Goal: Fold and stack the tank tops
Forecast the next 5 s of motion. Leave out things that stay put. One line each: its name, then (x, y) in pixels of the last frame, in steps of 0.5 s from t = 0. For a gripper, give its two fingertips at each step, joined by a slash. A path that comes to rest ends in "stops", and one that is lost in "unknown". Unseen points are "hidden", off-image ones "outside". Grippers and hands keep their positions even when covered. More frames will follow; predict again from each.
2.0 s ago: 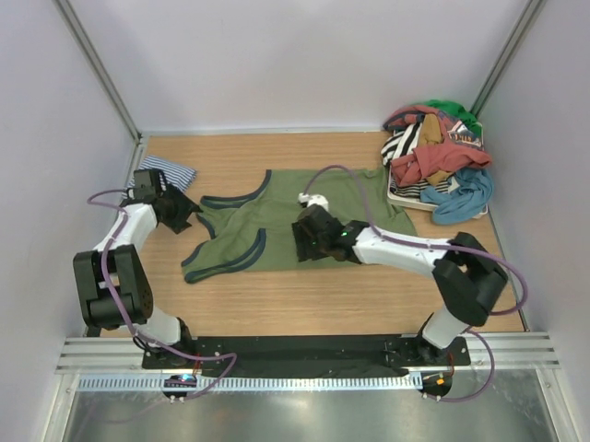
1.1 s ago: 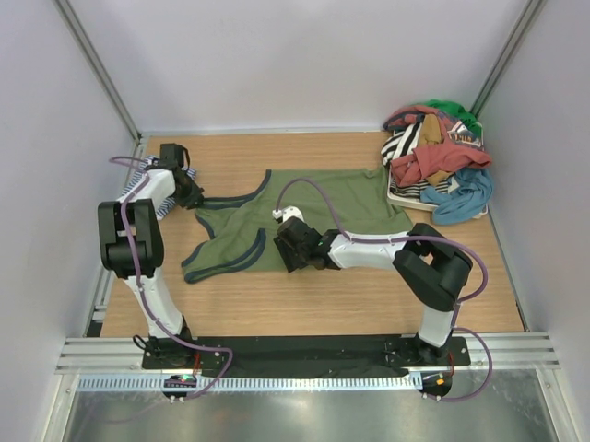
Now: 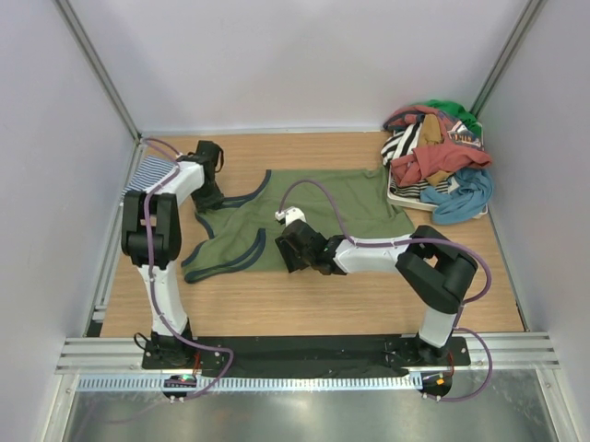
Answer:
green tank top with navy trim: (299, 221) (299, 221) (297, 222) (295, 222) (293, 223) (291, 225) (290, 227) (290, 227) (290, 227) (290, 227) (282, 228)
robot's left gripper: (206, 212)/(215, 208) (204, 208)/(204, 208) (184, 189)/(194, 185) (181, 203)/(194, 198) (182, 205)/(191, 201) (171, 205)/(198, 190) (170, 241)/(194, 220) (185, 266)/(208, 243) (194, 259)/(217, 238) (196, 267)/(210, 255) (183, 266)/(183, 266)
robot's right gripper: (287, 262)/(301, 254) (287, 260)/(300, 253) (287, 259)/(300, 252) (287, 260)/(300, 252) (286, 261)/(299, 253) (278, 273)/(294, 262) (263, 256)/(278, 246) (283, 253)/(299, 246) (292, 242)/(310, 237) (302, 234)/(321, 231) (308, 233)/(328, 230)

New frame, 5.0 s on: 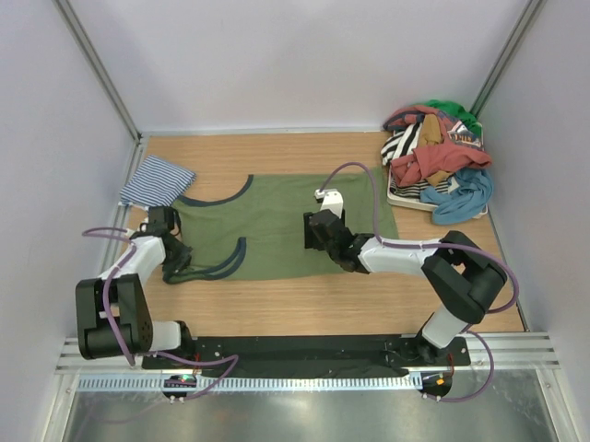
green tank top with navy trim: (282, 227) (274, 235) (274, 235) (274, 235) (274, 235) (274, 235) (274, 235) (274, 238) (274, 240) (274, 243) (274, 245)
robot's left gripper: (185, 265)/(185, 265) (168, 284)/(186, 257) (188, 227)/(209, 203) (226, 183)/(248, 166) (231, 186)/(251, 173) (232, 181)/(247, 173) (238, 180)/(238, 179) (239, 185)/(239, 185) (236, 194)/(237, 194) (237, 207)/(237, 207) (238, 226)/(239, 226)
robot's right gripper: (307, 233)/(327, 231) (325, 221)/(346, 222) (342, 179)/(362, 185) (350, 160)/(368, 165) (358, 170)/(368, 173) (364, 170)/(365, 170) (364, 170)/(365, 170) (369, 168)/(369, 168) (375, 179)/(376, 179) (381, 194)/(381, 195) (384, 207)/(385, 207)

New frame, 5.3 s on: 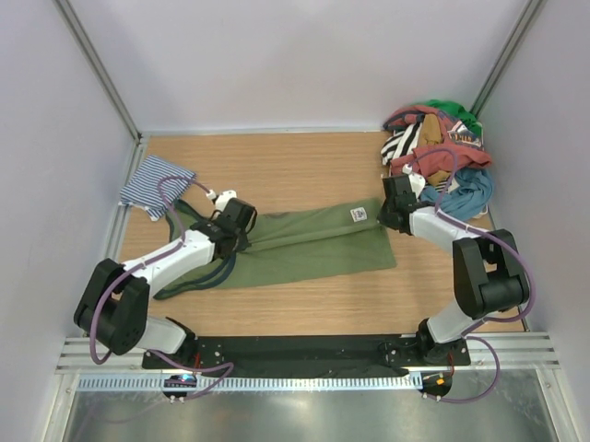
robot's left gripper: (238, 243)/(238, 243) (236, 258)/(237, 258) (226, 257)/(240, 251) (210, 237)/(229, 228) (181, 229)/(199, 215) (165, 220)/(182, 203) (172, 219)/(172, 219) (162, 224)/(162, 224) (152, 243)/(152, 242) (147, 250)/(157, 229) (155, 279)/(165, 247)
robot's right gripper: (386, 220)/(386, 220) (387, 229)/(396, 233) (388, 217)/(399, 223) (387, 229)/(387, 229) (393, 221)/(401, 225) (382, 217)/(400, 226) (381, 216)/(399, 225) (372, 222)/(390, 230) (374, 224)/(390, 232) (373, 223)/(391, 231) (363, 222)/(384, 229)

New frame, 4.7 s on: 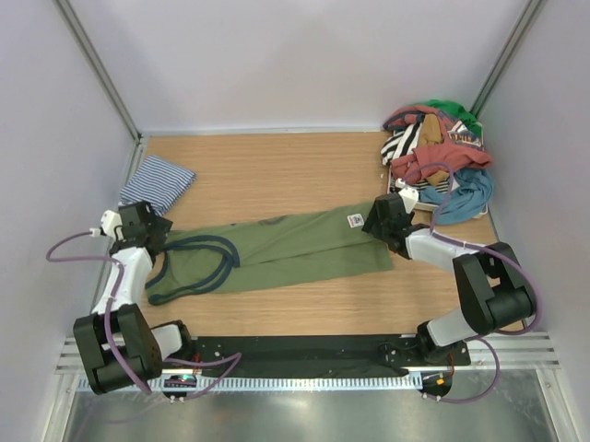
green tank top with navy trim: (272, 253) (272, 253) (272, 253) (271, 251) (269, 248) (285, 244) (292, 236) (267, 236) (269, 238) stops
robot's left gripper: (153, 254)/(165, 227) (152, 283)/(162, 251) (159, 301)/(168, 272) (157, 287)/(167, 258) (158, 266)/(164, 250) (197, 217)/(197, 216) (235, 180)/(235, 180) (264, 155)/(264, 155) (268, 149)/(287, 133) (223, 146)/(246, 128) (218, 224)/(243, 210)
robot's right gripper: (369, 224)/(388, 232) (363, 222)/(385, 229) (363, 222)/(385, 229) (363, 222)/(384, 229) (362, 223)/(383, 229) (361, 223)/(382, 229) (347, 238)/(367, 243) (281, 285)/(300, 283) (290, 271)/(314, 269) (307, 215)/(323, 217) (289, 188)/(305, 193)

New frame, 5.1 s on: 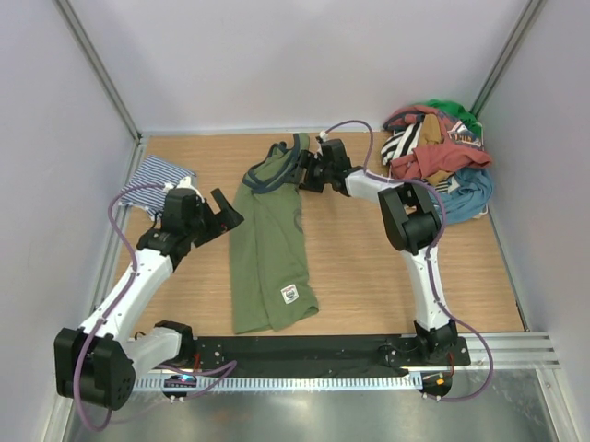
green tank top with navy trim: (272, 239) (274, 234) (282, 222) (286, 217) stops
robot's left gripper: (217, 231)/(242, 218) (221, 258)/(246, 246) (234, 266)/(259, 255) (222, 268)/(248, 256) (226, 273)/(249, 265) (230, 284)/(250, 275) (231, 291)/(246, 283) (234, 295)/(247, 287) (236, 298)/(246, 292) (238, 296)/(245, 292) (244, 296)/(244, 296)
robot's right gripper: (285, 182)/(300, 187) (303, 168)/(304, 170) (320, 165)/(334, 175) (316, 233)/(342, 235) (317, 276)/(337, 275) (313, 303)/(329, 303) (316, 293)/(333, 295) (309, 293)/(314, 294) (321, 295)/(325, 296) (312, 295)/(322, 296) (324, 296)/(324, 296)

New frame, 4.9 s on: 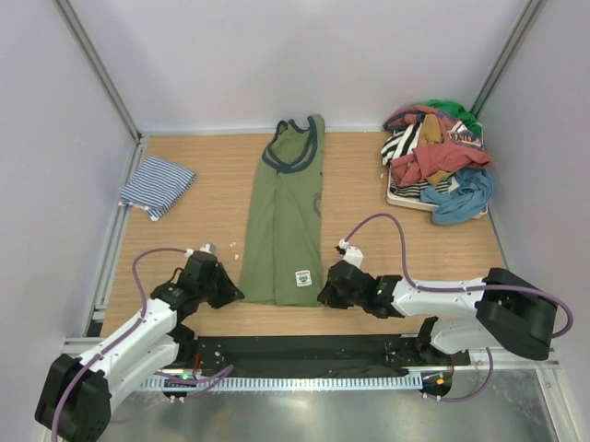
green tank top with navy trim: (287, 218) (291, 219) (293, 217) (291, 199) (291, 190) (291, 184) (292, 182) stops
robot's left gripper: (242, 295)/(242, 295) (252, 302)/(253, 301) (260, 301)/(260, 301) (260, 252)/(261, 251) (256, 209)/(256, 209) (254, 196)/(254, 196) (258, 185)/(258, 185) (257, 176)/(257, 176) (253, 171)/(269, 163) (250, 201)/(267, 193) (251, 231)/(267, 225)
robot's right gripper: (320, 298)/(320, 298) (339, 290)/(339, 290) (342, 296)/(342, 296) (333, 244)/(333, 244) (317, 194)/(317, 194) (324, 186)/(324, 186) (322, 181)/(322, 181) (322, 173)/(322, 173) (311, 156)/(331, 160) (322, 196)/(342, 200) (320, 218)/(333, 221)

